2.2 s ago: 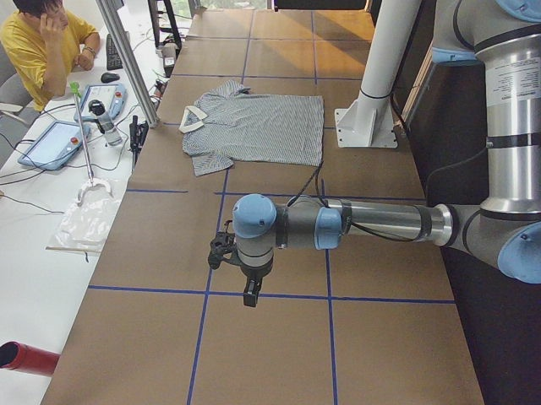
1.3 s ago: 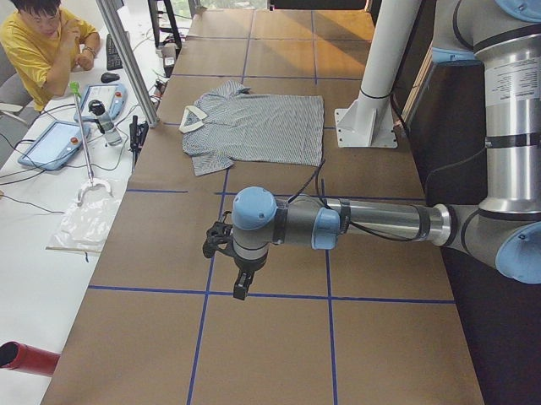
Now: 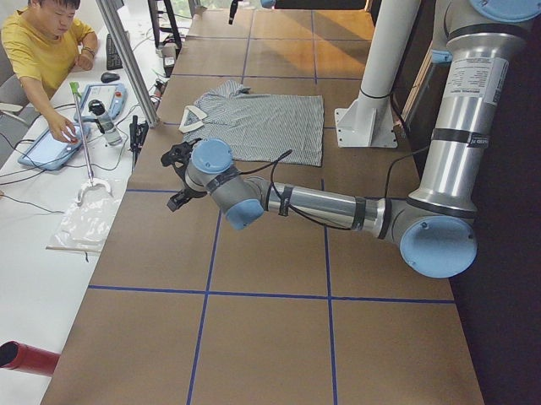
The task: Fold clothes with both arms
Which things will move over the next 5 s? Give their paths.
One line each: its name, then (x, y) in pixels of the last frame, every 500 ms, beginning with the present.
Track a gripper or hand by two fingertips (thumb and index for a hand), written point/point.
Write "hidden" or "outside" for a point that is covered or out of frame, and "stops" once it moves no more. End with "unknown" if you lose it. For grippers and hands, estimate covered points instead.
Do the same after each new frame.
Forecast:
hand on the left: (73, 131)/(75, 141) (73, 132)/(76, 141) (73, 132)/(76, 142) (73, 132)/(76, 142) (73, 132)/(76, 142) (75, 110)/(79, 117) (78, 84)/(82, 89) (81, 59)/(86, 61) stops
robot's right gripper: (231, 26)/(233, 21) (220, 60)/(225, 55) (224, 77)/(228, 72) (228, 83)/(231, 77) (230, 84)/(233, 78) (231, 83)/(231, 83) (226, 83)/(226, 83) (224, 91)/(224, 91) (221, 101)/(222, 101) (221, 105)/(221, 104) (213, 101)/(220, 94)

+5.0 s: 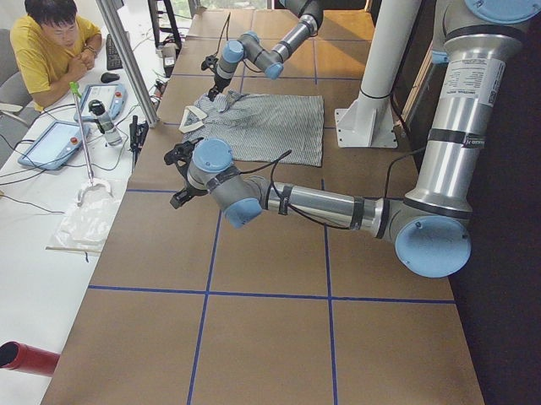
hand on the left: (81, 59)/(87, 62) (81, 59)/(87, 62) (81, 59)/(87, 62) (81, 59)/(87, 62) (81, 59)/(87, 62) (81, 59)/(87, 62) (78, 58)/(84, 61) (73, 57)/(78, 60) (67, 56)/(73, 59) (45, 62)/(52, 67) (41, 70)/(48, 76)
hand on the right: (80, 58)/(85, 68) (80, 58)/(85, 68) (80, 58)/(85, 68) (80, 58)/(85, 68) (80, 58)/(85, 68) (80, 58)/(85, 68) (78, 58)/(83, 68) (74, 58)/(79, 68) (70, 57)/(75, 68) (50, 61)/(54, 72) (46, 67)/(50, 75)
robot's left gripper: (180, 204)/(203, 188) (180, 203)/(203, 187) (180, 202)/(203, 187) (181, 203)/(204, 187) (181, 204)/(204, 188) (181, 204)/(204, 188) (181, 204)/(204, 188) (181, 203)/(204, 187) (178, 197)/(200, 181) (182, 172)/(198, 155) (192, 157)/(203, 141)
robot's right gripper: (212, 101)/(220, 93) (215, 95)/(222, 87) (220, 94)/(225, 88) (223, 95)/(227, 90) (225, 96)/(229, 91) (228, 94)/(228, 94) (235, 95)/(235, 95) (238, 101)/(241, 96) (238, 91)/(242, 81) (229, 64)/(230, 55) (231, 52)/(230, 45)

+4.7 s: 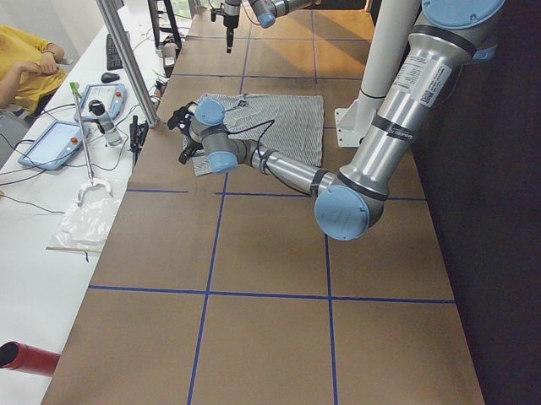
hand on the left: (35, 64)/(43, 70) (45, 75)/(52, 80) (48, 80)/(55, 84) (52, 85)/(58, 89) stops
hand on the right: (41, 63)/(44, 73) (50, 69)/(54, 77) (56, 68)/(60, 76) (63, 68)/(65, 76) (63, 68)/(65, 76) (63, 68)/(65, 76) (63, 68)/(65, 76) outside outside outside outside
robot's left gripper: (185, 161)/(199, 145) (196, 160)/(204, 143) (194, 169)/(197, 159) (192, 175)/(195, 165) (194, 176)/(197, 167) (195, 176)/(199, 168) (197, 171)/(197, 170) (198, 159)/(198, 158) (213, 136)/(213, 136) (215, 129)/(215, 129) (218, 125)/(221, 117)

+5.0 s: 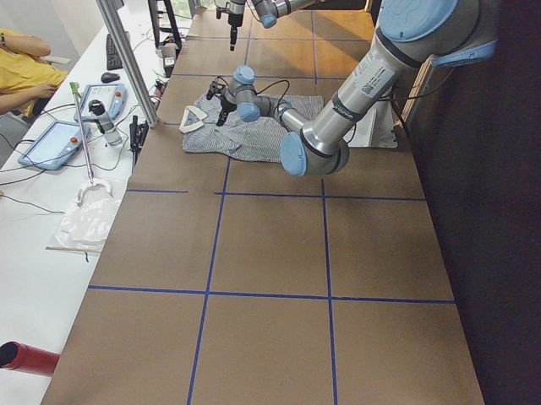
robot's left gripper: (218, 126)/(221, 117) (231, 132)/(238, 116) (259, 137)/(267, 120) (288, 154)/(293, 137) (306, 166)/(307, 155) (313, 169)/(313, 160) (317, 167)/(317, 159) (319, 167)/(319, 159) (319, 167)/(319, 160) stops
robot's right gripper: (233, 52)/(233, 46) (245, 63)/(247, 58) (282, 74)/(285, 70) (303, 83)/(305, 78) stops

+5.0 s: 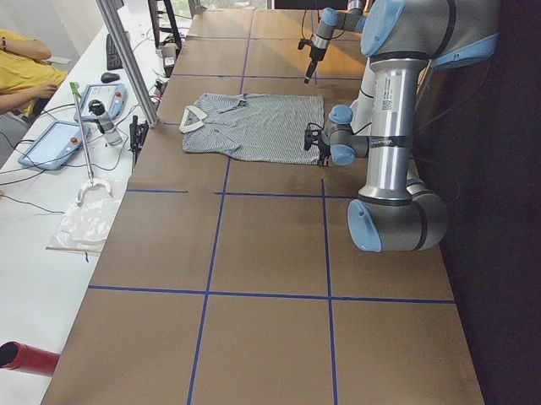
striped polo shirt: (254, 127) (254, 127) (254, 127) (254, 127) (254, 127) (254, 127) (254, 127) (260, 124) (265, 121) (268, 119) (257, 125)
robot's left gripper: (319, 164)/(319, 164) (319, 163)/(319, 162) (320, 155)/(320, 155) (320, 154)/(320, 154) (319, 153)/(319, 153) (318, 153)/(318, 153) (318, 152)/(318, 152) (318, 147)/(318, 147) (331, 112)/(331, 112) (321, 101)/(321, 101) (279, 106)/(279, 106)
robot's right gripper: (306, 84)/(309, 79) (306, 85)/(309, 79) (306, 85)/(310, 80) (308, 89)/(312, 85) (313, 97)/(316, 93) (317, 100)/(320, 96) (318, 100)/(319, 98) (319, 90)/(319, 90) (329, 58)/(329, 58) (325, 49)/(325, 49) (292, 48)/(292, 48)

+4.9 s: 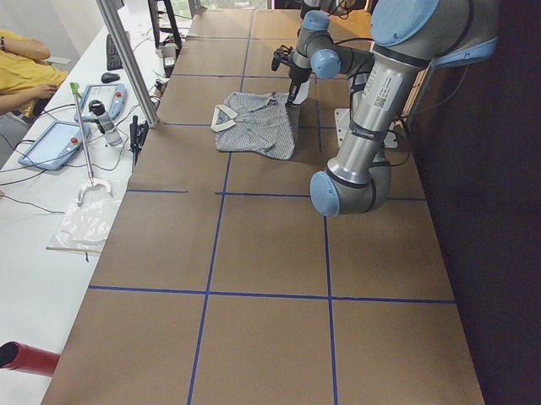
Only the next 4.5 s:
robot's left gripper: (289, 104)/(289, 104) (255, 112)/(255, 111) (229, 124)/(229, 124) (217, 143)/(217, 143) (216, 152)/(217, 152) (216, 153)/(222, 145) (231, 149)/(241, 135) (260, 155)/(264, 146) (271, 160)/(273, 152) (276, 160)/(278, 153)
robot's right gripper: (300, 48)/(301, 48) (270, 57)/(270, 56) (243, 70)/(243, 70) (235, 82)/(235, 81) (235, 84)/(236, 84) (233, 86)/(238, 78) (235, 81)/(239, 72) stops

